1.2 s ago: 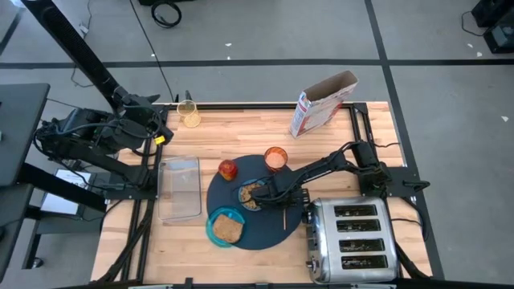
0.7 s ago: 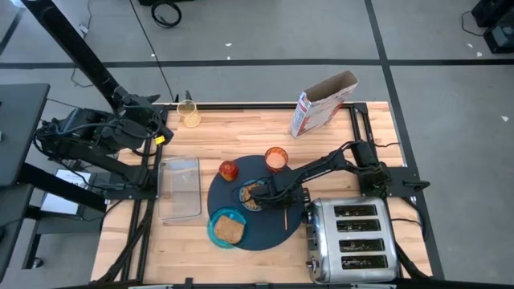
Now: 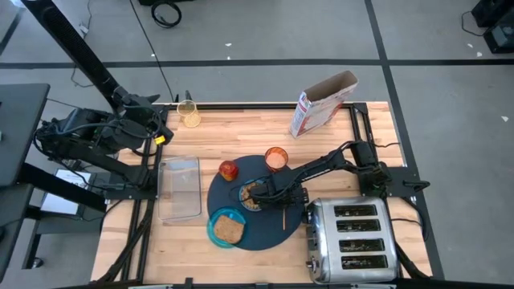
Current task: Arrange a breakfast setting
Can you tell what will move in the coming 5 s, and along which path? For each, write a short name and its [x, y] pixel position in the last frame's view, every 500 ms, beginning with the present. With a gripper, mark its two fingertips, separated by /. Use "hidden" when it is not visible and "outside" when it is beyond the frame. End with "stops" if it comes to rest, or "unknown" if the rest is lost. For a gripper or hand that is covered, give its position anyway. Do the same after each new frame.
robot's left gripper: [161, 95]/[171, 104] [161, 95]/[171, 104] [180, 118]/[186, 129] [203, 154]/[203, 156] [207, 149]/[207, 152] [225, 142]/[225, 144] [202, 139]/[202, 141] [196, 148]/[196, 150] [199, 163]/[199, 165] stops
robot's right gripper: [282, 207]/[286, 207] [282, 202]/[288, 201] [274, 186]/[276, 183] [278, 171]/[278, 171] [307, 153]/[307, 152] [308, 156]/[308, 155] [329, 149]/[329, 148] [331, 159]/[331, 158] [327, 164]/[327, 163] [319, 166]/[319, 166] [319, 165]/[319, 165]

